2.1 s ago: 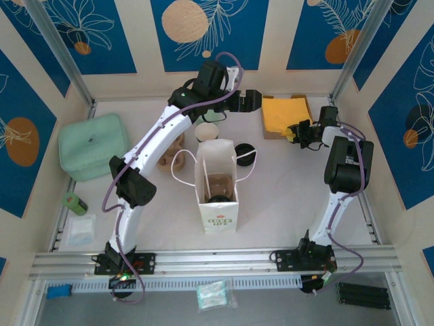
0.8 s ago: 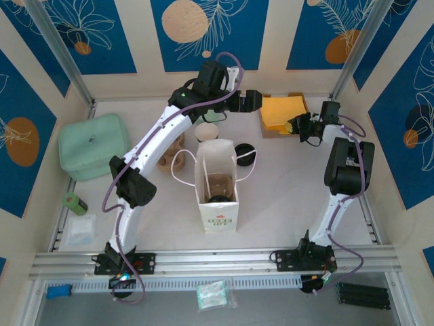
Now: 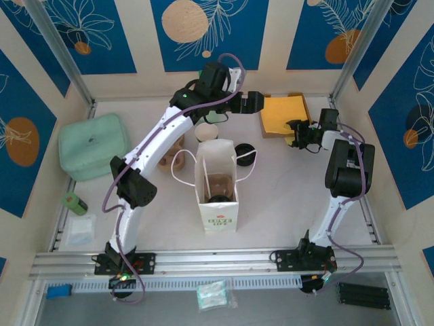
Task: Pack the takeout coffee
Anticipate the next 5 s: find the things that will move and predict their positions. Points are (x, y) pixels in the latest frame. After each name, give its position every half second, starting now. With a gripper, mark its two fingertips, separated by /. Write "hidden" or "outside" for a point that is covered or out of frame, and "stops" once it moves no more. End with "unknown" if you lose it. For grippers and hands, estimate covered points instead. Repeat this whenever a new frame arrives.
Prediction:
yellow napkin: (284, 115) (284, 115) (285, 111) (287, 107) (276, 108) (248, 115) (223, 122) (212, 130) (209, 143) (211, 151) (212, 155)
robot's left gripper: (242, 104)/(263, 104) (242, 104)/(263, 104) (241, 104)/(263, 104) (234, 101)/(257, 102) (214, 101)/(239, 103) (178, 100)/(203, 97) (162, 110)/(187, 106) (168, 143)/(187, 141) (177, 154)/(194, 153) (182, 160)/(198, 160) (194, 165)/(209, 166)
robot's right gripper: (285, 128)/(286, 138) (286, 127)/(286, 133) (287, 128)/(287, 128) (298, 95)/(298, 95) (294, 87)/(294, 87) (269, 78)/(269, 78) (223, 106)/(223, 106) (213, 119)/(213, 119) (206, 134)/(206, 134) (210, 144)/(211, 145) (221, 140)/(221, 140)

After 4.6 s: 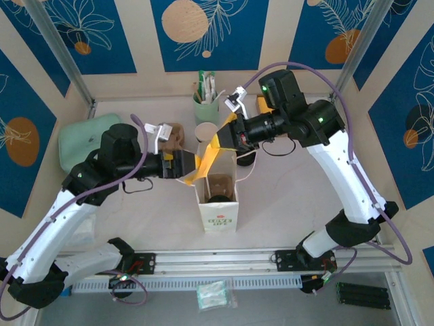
yellow napkin: (212, 153) (213, 156) (214, 158) (215, 161) (212, 170) (212, 175) (212, 180) (212, 185) (212, 188) stops
robot's left gripper: (184, 161)/(200, 161) (197, 166)/(212, 167) (208, 167)/(221, 170) (191, 159)/(207, 160) (182, 156)/(200, 155) (180, 155)/(198, 154) (180, 154)/(198, 153) (178, 155)/(198, 153) (167, 139)/(192, 139) (135, 113)/(162, 108) (106, 126)/(136, 120)
robot's right gripper: (213, 144)/(213, 144) (221, 140)/(221, 140) (222, 138)/(223, 138) (218, 151)/(218, 151) (212, 163)/(212, 163) (208, 171)/(216, 170) (206, 171)/(218, 170) (205, 171)/(217, 170) (205, 158)/(221, 157) (246, 125)/(265, 128) (290, 127)/(313, 137)

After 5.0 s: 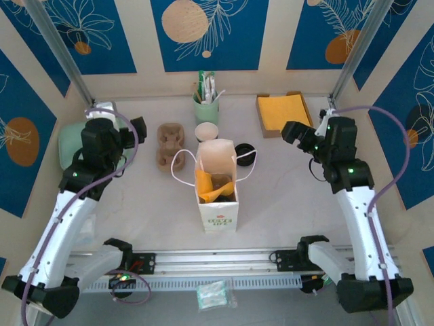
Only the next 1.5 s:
robot's left gripper: (106, 125)/(136, 119) (111, 149)/(138, 145) (115, 158)/(140, 156) (122, 156)/(146, 155)
robot's right gripper: (289, 127)/(313, 136) (297, 148)/(320, 157) (290, 150)/(313, 156) (277, 154)/(299, 155)

